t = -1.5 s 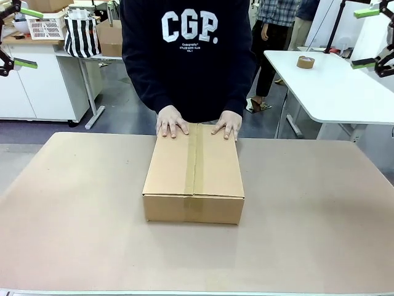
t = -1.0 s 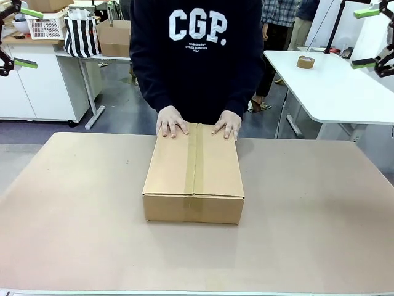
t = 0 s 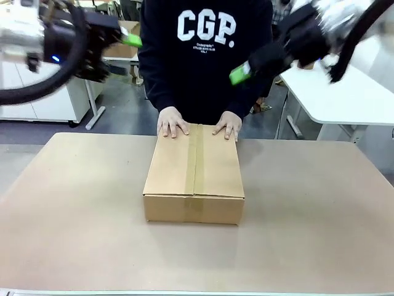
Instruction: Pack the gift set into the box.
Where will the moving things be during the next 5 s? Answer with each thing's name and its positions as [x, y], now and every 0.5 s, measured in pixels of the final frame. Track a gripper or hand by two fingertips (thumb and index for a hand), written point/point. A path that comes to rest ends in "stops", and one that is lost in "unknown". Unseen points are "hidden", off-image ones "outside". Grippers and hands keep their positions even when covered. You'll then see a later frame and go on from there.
robot's left gripper: [146, 49]/[133, 75] [164, 73]/[155, 96] [196, 96]/[187, 89] [193, 89]/[186, 81] [175, 129]/[170, 111] [175, 174]/[170, 158] [174, 179]/[173, 157] [174, 185]/[174, 160] [174, 182]/[174, 159] stops
robot's right gripper: [241, 91]/[229, 85] [240, 89]/[228, 84] [235, 58]/[238, 69] [244, 67]/[252, 83] [244, 107]/[244, 121] [228, 140]/[223, 156] [220, 148]/[218, 168] [215, 155]/[214, 172] [211, 159]/[213, 175] stops

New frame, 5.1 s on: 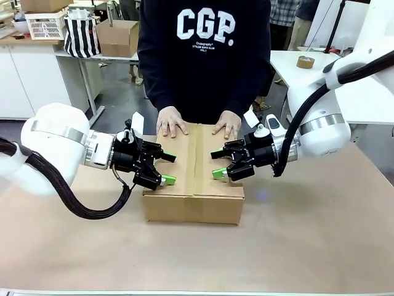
brown packing tape roll: [305, 62] [305, 62] [305, 62] [306, 62] [291, 63] [252, 66] [214, 68] [220, 76] [222, 84] [209, 89] [204, 91]
hand on the left: [187, 134]/[174, 137] [198, 127]/[190, 130] [205, 123]/[199, 125] outside [255, 100]/[250, 109] [230, 77]/[229, 91] [205, 55]/[207, 73] [214, 61]/[213, 76] [219, 65]/[216, 76] [207, 59]/[208, 62] [202, 55]/[203, 61]
hand on the right: [213, 133]/[226, 138] [226, 123]/[234, 130] [256, 96]/[261, 100] [294, 66]/[301, 61] [291, 66]/[295, 60] [260, 65]/[258, 62] [229, 64]/[220, 64] [229, 68]/[222, 72] [226, 72]/[221, 79] [216, 72]/[211, 84] [211, 70]/[200, 83]

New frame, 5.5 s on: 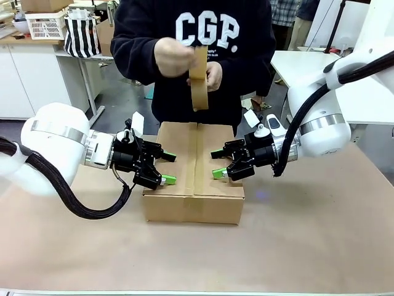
brown packing tape roll: [199, 92] [198, 101] [198, 121] [198, 123] [198, 124] [198, 118] [199, 109] [199, 106] [199, 112] [199, 117] [198, 123]
hand on the left: [196, 51]/[198, 60] [187, 162]/[184, 166] [188, 215]/[187, 219] [189, 220]/[187, 225] [191, 221]/[182, 237] [194, 183]/[188, 202] [197, 136]/[197, 155] [199, 107]/[202, 125] [200, 111]/[202, 127] [201, 116]/[202, 130] [202, 121]/[203, 134]
hand on the right: [205, 69]/[189, 81] [196, 84]/[187, 91] [196, 109]/[200, 117] [195, 112]/[201, 119] [195, 112]/[201, 120] [196, 107]/[201, 114] [197, 100]/[201, 107] [197, 101]/[202, 107] [195, 106]/[202, 113] [193, 110]/[201, 117] [191, 113]/[199, 121]

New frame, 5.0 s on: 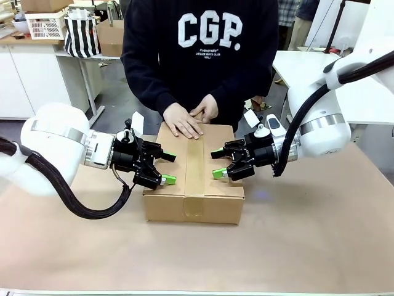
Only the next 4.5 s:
brown packing tape roll: [198, 123] [215, 116] [223, 116] [234, 122] [241, 128] [248, 133] [252, 136] hidden hidden hidden
hand on the left: [202, 121]/[203, 134] [207, 117]/[203, 137] [206, 128]/[205, 143] [190, 94]/[195, 109] [177, 109]/[178, 120] [164, 124]/[161, 131] [157, 132]/[152, 138] stops
hand on the right: [191, 113]/[199, 121] [208, 104]/[217, 113] [217, 104]/[226, 113] [228, 112]/[238, 120] [237, 119]/[245, 127] [246, 126]/[253, 134] [250, 132]/[255, 139] [246, 135]/[251, 140] stops
robot's left gripper: [176, 182]/[176, 159] [176, 182]/[176, 159] [176, 182]/[176, 159] [176, 182]/[176, 159] [176, 182]/[176, 159] [176, 182]/[176, 159] [177, 178]/[177, 157] [169, 154]/[168, 145] [117, 104]/[122, 120] [88, 99]/[93, 121]
robot's right gripper: [211, 158]/[213, 174] [211, 158]/[213, 174] [211, 158]/[213, 175] [211, 158]/[213, 174] [211, 158]/[213, 174] [211, 158]/[213, 174] [211, 157]/[212, 173] [237, 145]/[239, 143] [302, 147]/[303, 128] [322, 142]/[328, 120]

